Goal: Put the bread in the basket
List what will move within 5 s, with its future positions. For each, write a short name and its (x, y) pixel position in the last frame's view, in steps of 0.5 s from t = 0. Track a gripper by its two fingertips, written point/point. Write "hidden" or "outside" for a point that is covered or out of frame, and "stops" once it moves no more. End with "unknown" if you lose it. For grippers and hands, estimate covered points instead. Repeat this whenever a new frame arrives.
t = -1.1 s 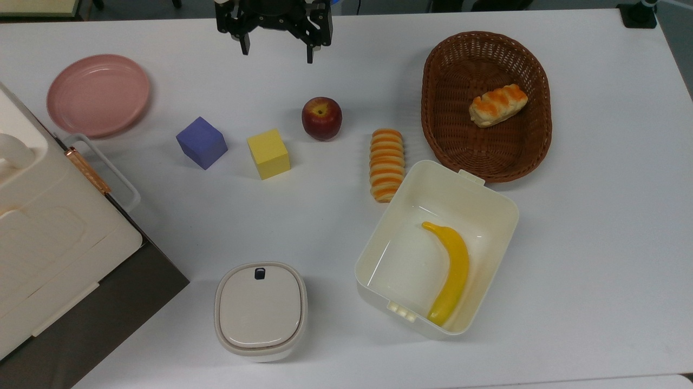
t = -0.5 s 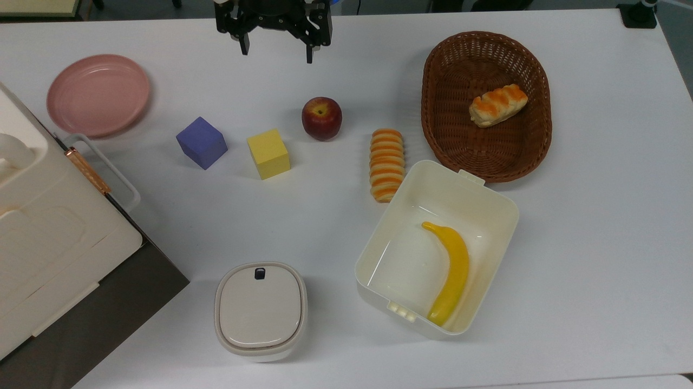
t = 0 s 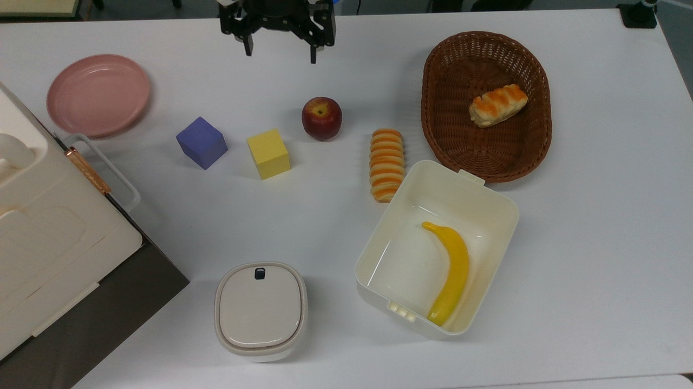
long striped bread roll: (387, 165) (387, 165) (387, 165) (387, 165) (387, 165) (386, 161) (382, 120) (435, 102) (450, 111) (452, 117) (452, 117)
gripper: (252, 53)/(310, 59) (315, 73)/(369, 73) (364, 131)/(413, 129) (374, 152)/(419, 149) (367, 165)/(410, 162) (374, 168)/(392, 167) (370, 124)/(386, 124) (440, 95)/(459, 93) (431, 94)/(477, 92) (359, 96)/(413, 100) (268, 51)/(327, 61)

